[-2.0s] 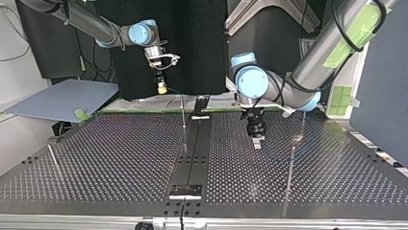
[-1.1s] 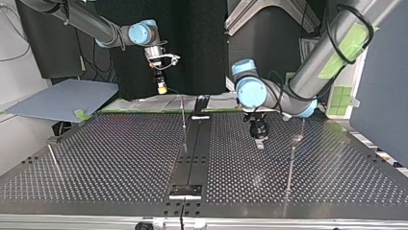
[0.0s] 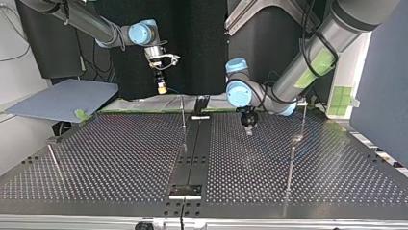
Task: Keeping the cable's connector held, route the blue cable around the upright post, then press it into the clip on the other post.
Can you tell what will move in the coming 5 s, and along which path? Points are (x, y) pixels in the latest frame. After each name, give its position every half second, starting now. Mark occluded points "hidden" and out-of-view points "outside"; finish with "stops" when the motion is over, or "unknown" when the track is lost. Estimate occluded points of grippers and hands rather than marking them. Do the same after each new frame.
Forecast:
blue cable: (256, 135) (256, 132) (256, 129) (255, 127) (254, 126) (254, 125) (254, 125) (254, 124) (254, 123) (254, 120) (253, 113)
robot's left gripper: (251, 129) (249, 121) (246, 114) (242, 105) (235, 104) (229, 104) (225, 104) (217, 104) (215, 102) (217, 95) (214, 94)

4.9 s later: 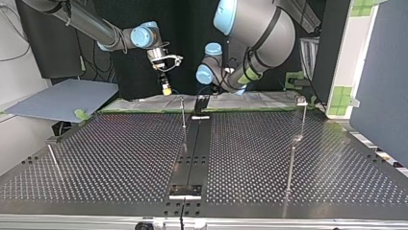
blue cable: (253, 114) (252, 109) (250, 105) (249, 101) (248, 99) (247, 97) (245, 96) (244, 95) stops
robot's left gripper: (215, 93) (207, 95) (206, 94) (211, 96) (215, 93) (209, 84) (201, 86) (194, 88) (193, 94) (197, 100) (198, 99)

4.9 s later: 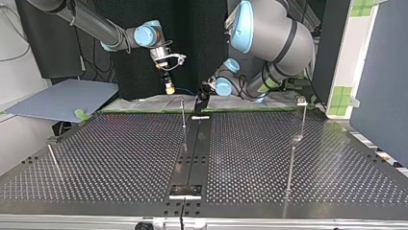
blue cable: (241, 95) (240, 94) (238, 94) (236, 93) (232, 90) (228, 88) (227, 89) (225, 88) (224, 88) stops
robot's left gripper: (197, 100) (202, 97) (202, 100) (202, 102) (195, 91) (196, 95) (198, 96) (195, 94) (193, 95) stops
robot's right gripper: (170, 89) (170, 89) (166, 88) (160, 87) (154, 91) (156, 92) (155, 96) (154, 98) (151, 101) stops

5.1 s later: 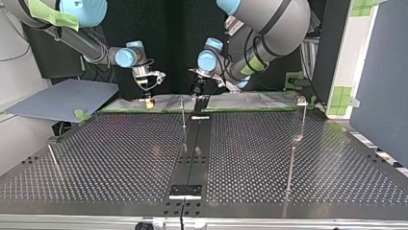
robot's left gripper: (193, 98) (192, 103) (192, 109) (195, 112) (200, 112) (203, 106) (198, 95) (186, 88) (186, 94) stops
robot's right gripper: (150, 103) (149, 106) (146, 109) stops

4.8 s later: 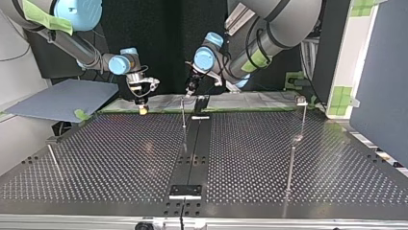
blue cable: (219, 88) (219, 88) (219, 87) (219, 84) (219, 82) stops
robot's left gripper: (187, 92) (187, 91) (189, 90) (196, 92) (203, 84) (211, 74) (220, 63) (228, 54) stops

